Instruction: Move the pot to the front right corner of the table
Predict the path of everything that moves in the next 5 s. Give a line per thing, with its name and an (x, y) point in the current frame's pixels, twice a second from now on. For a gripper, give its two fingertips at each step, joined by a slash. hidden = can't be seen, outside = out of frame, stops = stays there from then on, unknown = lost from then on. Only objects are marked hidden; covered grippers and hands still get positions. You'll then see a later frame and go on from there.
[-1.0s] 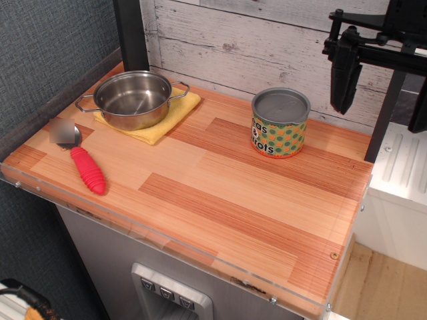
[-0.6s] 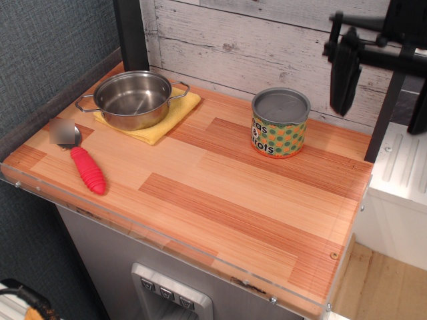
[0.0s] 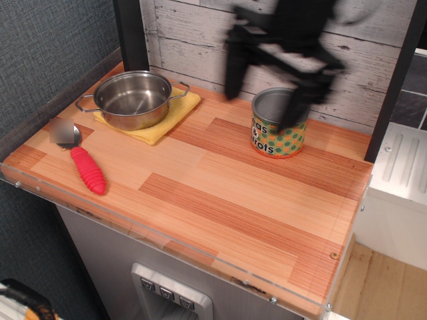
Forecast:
steel pot: (133, 100) (133, 100) (133, 100) (133, 100) (133, 100) (133, 100) (131, 96) (124, 75) (115, 55) (116, 80) (159, 125)
black robot gripper: (230, 99)/(283, 131) (151, 90)/(183, 124) (140, 89)/(169, 116) (135, 90)/(159, 111) (144, 99)/(166, 117) (147, 110)/(164, 124) (146, 113)/(154, 121) (138, 85)/(145, 92) (136, 69)/(143, 73) (152, 94)/(160, 98) (204, 133)/(213, 135)

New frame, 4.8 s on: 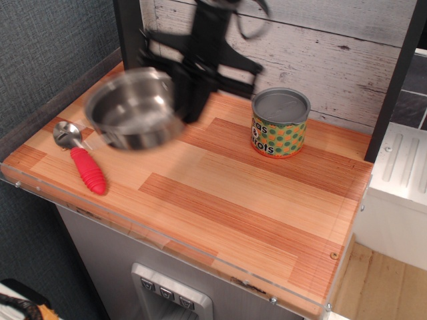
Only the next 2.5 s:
steel pot: (135, 109) (193, 148) (251, 187) (283, 205) (291, 211) (298, 215)
black robot gripper: (181, 119)/(189, 123) (239, 153)/(248, 152) (296, 186)/(307, 182) (326, 203)/(339, 198) (330, 207)/(347, 202) (334, 210)/(354, 205)

